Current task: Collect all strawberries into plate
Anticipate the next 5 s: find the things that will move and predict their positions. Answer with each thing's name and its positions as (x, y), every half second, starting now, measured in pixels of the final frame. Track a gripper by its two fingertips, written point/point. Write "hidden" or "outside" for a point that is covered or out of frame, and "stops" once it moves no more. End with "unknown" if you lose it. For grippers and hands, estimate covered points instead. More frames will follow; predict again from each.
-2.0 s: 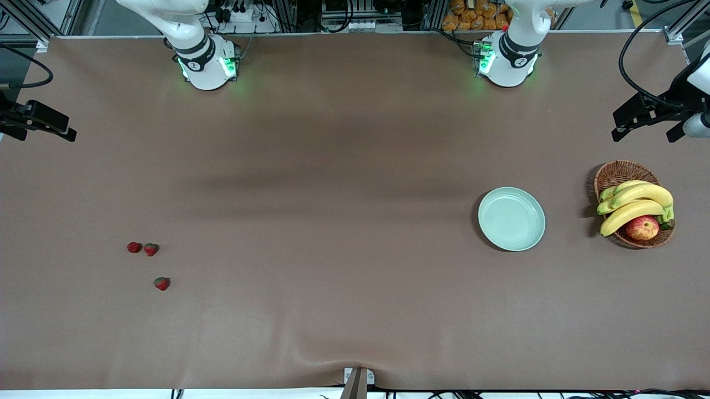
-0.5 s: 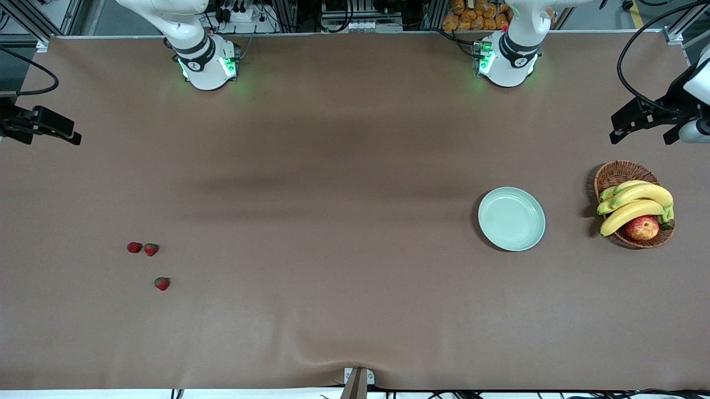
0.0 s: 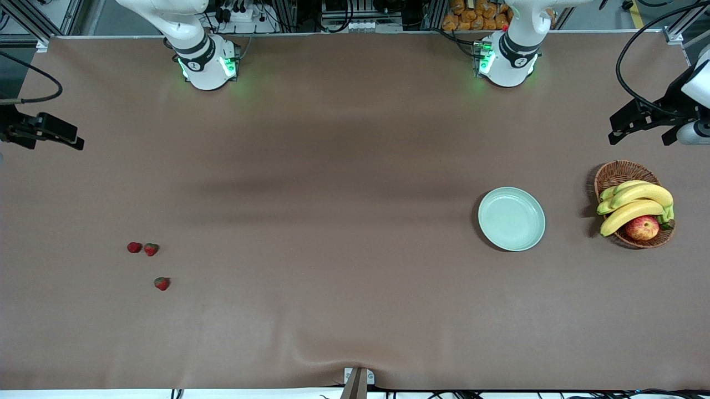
red strawberry: (134, 247) (134, 247) (134, 247) (134, 247) (134, 247) (134, 247) (134, 247) (134, 247) (146, 246) (162, 244) hidden
robot's left gripper: (612, 142)/(661, 141) (610, 144)/(658, 144) (606, 150)/(654, 150) (602, 154)/(650, 155) stops
robot's right gripper: (38, 145)/(82, 146) (58, 169)/(99, 170) (89, 216)/(120, 221) (101, 242)/(130, 246) (99, 242)/(127, 246) (110, 239)/(137, 243) (113, 239)/(138, 243) (120, 238)/(138, 241) (126, 239)/(135, 241) (132, 244)/(142, 244) (228, 224)/(239, 220)

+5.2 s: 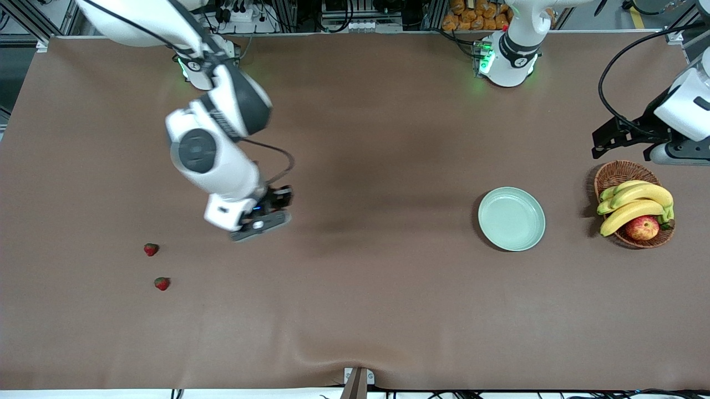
robot's left gripper: (596, 156)/(643, 157) (588, 155)/(636, 157) (587, 155)/(635, 157) (580, 157)/(626, 160) (574, 163)/(620, 166) (573, 163)/(619, 167) (576, 161)/(625, 166) (576, 162)/(624, 165) (514, 174)/(558, 172) (479, 187)/(519, 181) (448, 197)/(485, 186)
robot's right gripper: (268, 214)/(279, 210) (324, 201)/(334, 197) (345, 199)/(355, 196) (352, 198)/(362, 195) (336, 207)/(365, 201) (297, 210)/(329, 207) (209, 239)/(242, 244) (136, 266)/(170, 263) (136, 277)/(167, 272) (137, 278)/(168, 273) (141, 280)/(171, 277)

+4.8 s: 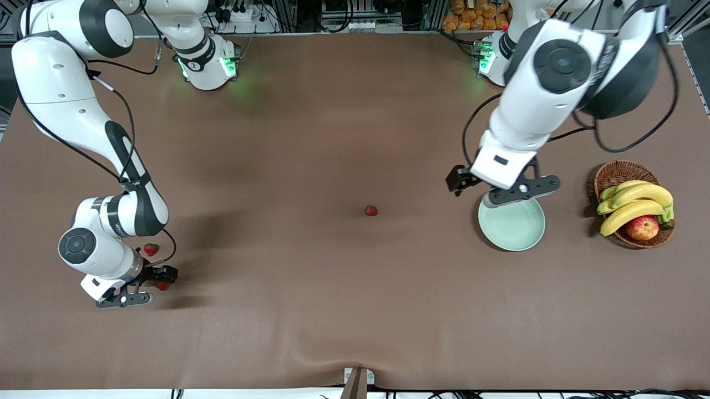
red strawberry: (162, 284) (162, 284) (173, 284) (204, 278) hidden hidden hidden hidden hidden hidden (295, 245)
robot's left gripper: (457, 193)/(495, 184) (441, 202)/(477, 190) (431, 201)/(467, 188) (427, 202)/(463, 188) (430, 204)/(466, 190) (431, 204)/(466, 190) (434, 207)/(468, 193) (429, 213)/(463, 198) (427, 214)/(461, 200) (424, 224)/(455, 207) (450, 227)/(482, 210)
robot's right gripper: (140, 280)/(171, 277) (149, 280)/(165, 279) (159, 281)/(170, 280) (229, 268)/(240, 264) (331, 222)/(340, 216) (336, 218)/(345, 213) (334, 218)/(343, 214) (308, 238)/(318, 235) (310, 234)/(320, 231) (300, 238)/(310, 235) (288, 242)/(299, 240)

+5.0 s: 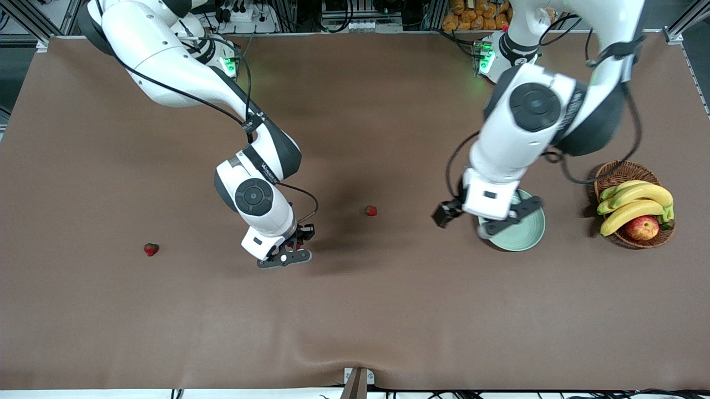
red strawberry: (371, 211) (371, 211) (371, 211) (371, 211) hidden hidden hidden hidden hidden hidden (511, 232)
red strawberry: (295, 245) hidden (301, 237) hidden hidden hidden (305, 234) hidden hidden (352, 216) (352, 216)
robot's left gripper: (443, 225)/(475, 208) (386, 224)/(409, 203) (374, 229)/(388, 203) (373, 222)/(381, 196) (367, 222)/(375, 197) (367, 219)/(372, 203) (382, 226)/(386, 217) (455, 243)/(459, 233) (529, 240)/(536, 232) (513, 232)/(520, 226) (510, 235)/(528, 220)
robot's right gripper: (289, 242)/(299, 240) (298, 233)/(309, 232) (293, 227)/(303, 226) (277, 231)/(288, 230) (277, 234)/(287, 232) (279, 234)/(290, 232) (289, 232)/(300, 230) (321, 222)/(331, 220) (343, 215)/(353, 211) (318, 233)/(346, 225) (222, 252)/(255, 251)

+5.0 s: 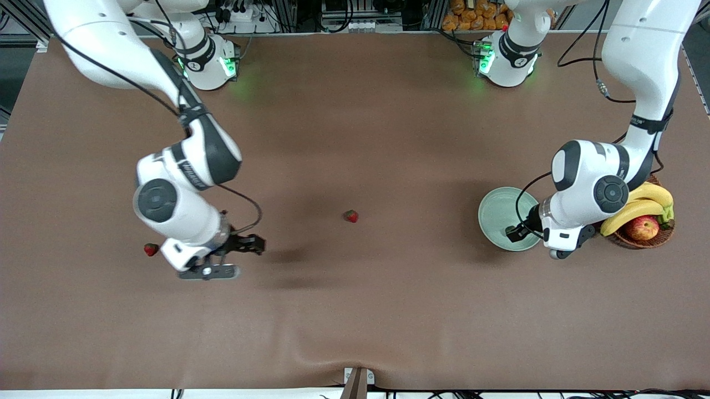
red strawberry: (151, 249) (151, 249) (151, 249) (151, 249) (151, 249) (150, 251) (163, 248) (209, 238) hidden hidden hidden
robot's left gripper: (510, 235)/(528, 220) (461, 227)/(486, 209) (382, 224)/(408, 207) (347, 225)/(371, 208) (341, 220)/(362, 206) (348, 219)/(357, 212) (358, 234)/(366, 228) (423, 243)/(433, 237) (497, 229)/(508, 225) (505, 218)/(515, 214) (496, 220)/(510, 214)
robot's right gripper: (227, 251)/(260, 250) (146, 240)/(177, 248) (112, 234)/(140, 244) (130, 241)/(157, 248) (133, 241)/(160, 245) (141, 242)/(154, 244) (141, 249)/(151, 250) (180, 245)/(192, 243) (287, 221)/(297, 216) (345, 216)/(354, 212) (337, 221)/(357, 214)

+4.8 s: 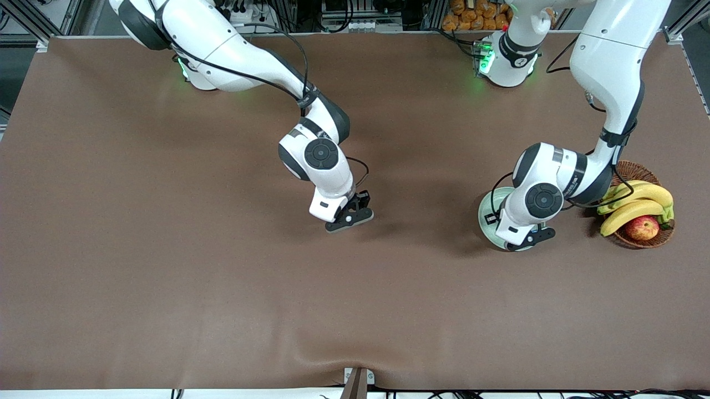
red strawberry: hidden hidden (366, 217) (366, 217) hidden hidden hidden hidden hidden hidden (490, 208)
robot's left gripper: (497, 217)/(508, 213) (500, 222)/(527, 211) (441, 211)/(472, 200) (377, 212)/(405, 203) (366, 220)/(390, 212) (359, 220)/(381, 213) (363, 219)/(372, 216) (398, 235)/(408, 231) (472, 228)/(483, 226) (499, 222)/(510, 221) (494, 223)/(512, 222)
robot's right gripper: (343, 216)/(356, 212) (306, 233)/(337, 225) (203, 240)/(241, 235) (111, 205)/(153, 205) (61, 158)/(106, 158) (64, 142)/(107, 140) (58, 137)/(101, 135) (55, 137)/(98, 137) stops

